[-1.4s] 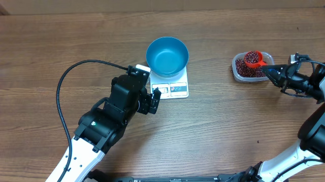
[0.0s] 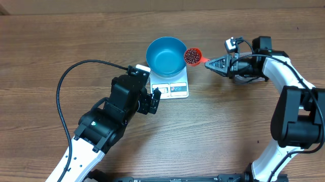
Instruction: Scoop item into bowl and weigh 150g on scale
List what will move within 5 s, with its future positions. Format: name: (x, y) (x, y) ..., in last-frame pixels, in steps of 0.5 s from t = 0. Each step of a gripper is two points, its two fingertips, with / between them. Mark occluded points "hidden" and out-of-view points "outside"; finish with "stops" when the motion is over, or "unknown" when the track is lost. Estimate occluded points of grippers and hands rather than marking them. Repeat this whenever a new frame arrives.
orange measuring scoop: (195, 57) (187, 52) (179, 47) (172, 42) (171, 43) (171, 44) (172, 42) (174, 40) hidden hidden hidden
robot's right gripper: (206, 65)/(206, 65) (189, 60)/(189, 60) (182, 53)/(182, 53) (182, 52)/(182, 52) (183, 52)/(183, 52) (183, 52)/(183, 52) (186, 50)/(186, 50) (186, 49)/(186, 49) (198, 44)/(198, 44) (238, 58)/(238, 58) (272, 60)/(272, 60)

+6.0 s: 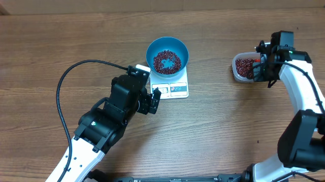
orange measuring scoop: (257, 63) (254, 65) (250, 67) (246, 69) (244, 69) (247, 69) (249, 67) (253, 64) (253, 61) (251, 58) (244, 57)
robot's right gripper: (260, 75)/(260, 75) (257, 76)/(257, 76) (249, 79)/(249, 79) (245, 79)/(245, 79) (241, 79)/(241, 79) (247, 78)/(247, 78) (251, 75)/(251, 75) (259, 73)/(259, 73) (258, 70)/(258, 70) (257, 68)/(257, 68) (252, 67)/(252, 67)

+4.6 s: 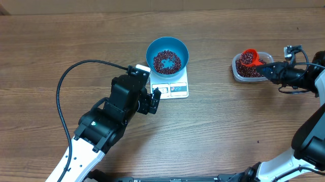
orange measuring scoop: (251, 58) (242, 56) (221, 55) (200, 53) (181, 53) (174, 52) (174, 51) (173, 51) (173, 47) (174, 44) (209, 49)
robot's right gripper: (257, 68)/(257, 68) (248, 66)/(248, 66) (229, 66)/(229, 66) (210, 65)/(210, 65) (190, 62)/(190, 62) (184, 60)/(184, 60) (185, 60)/(185, 60) (185, 60)/(185, 60) (186, 55)/(186, 55) (187, 52)/(187, 52) (201, 49)/(201, 49)

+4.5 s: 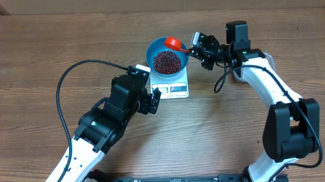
orange measuring scoop: (174, 44) (209, 49) (244, 53) (262, 56) (260, 64) (256, 69) (253, 68) (248, 68) (245, 68) stops
robot's right gripper: (187, 52)/(187, 52) (201, 49)/(201, 49) (249, 56)/(249, 56) (265, 67)/(265, 67) (261, 74)/(261, 74) (258, 77)/(258, 77) (253, 77)/(253, 77) (248, 77)/(248, 77) (241, 81)/(241, 81) stops

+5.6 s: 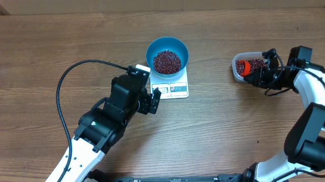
orange measuring scoop: (246, 68) (247, 68) (252, 67) (255, 63) (247, 58) (223, 53) (199, 50) (184, 48) (175, 46) (176, 44) (177, 44)
robot's right gripper: (245, 78)/(245, 78) (247, 78)/(247, 78) (254, 77)/(254, 77) (259, 74)/(259, 74) (255, 70)/(255, 70) (231, 67)/(231, 67) (208, 62)/(208, 62) (189, 58)/(189, 58) (183, 58)/(183, 58) (184, 57)/(184, 57) (187, 57)/(187, 57)

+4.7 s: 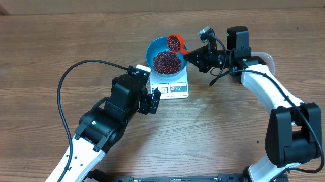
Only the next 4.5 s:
orange measuring scoop: (176, 44) (178, 44) (178, 46) (177, 47) (176, 46) (175, 45) (175, 43) (201, 45) (255, 51) (260, 61)
robot's right gripper: (185, 56)/(185, 56) (188, 57)/(188, 57) (188, 57)/(188, 57) (188, 59)/(188, 59) (188, 58)/(188, 58) (188, 53)/(188, 53) (188, 52)/(188, 52) (215, 58)/(215, 58) (261, 64)/(261, 64) (257, 74)/(257, 74)

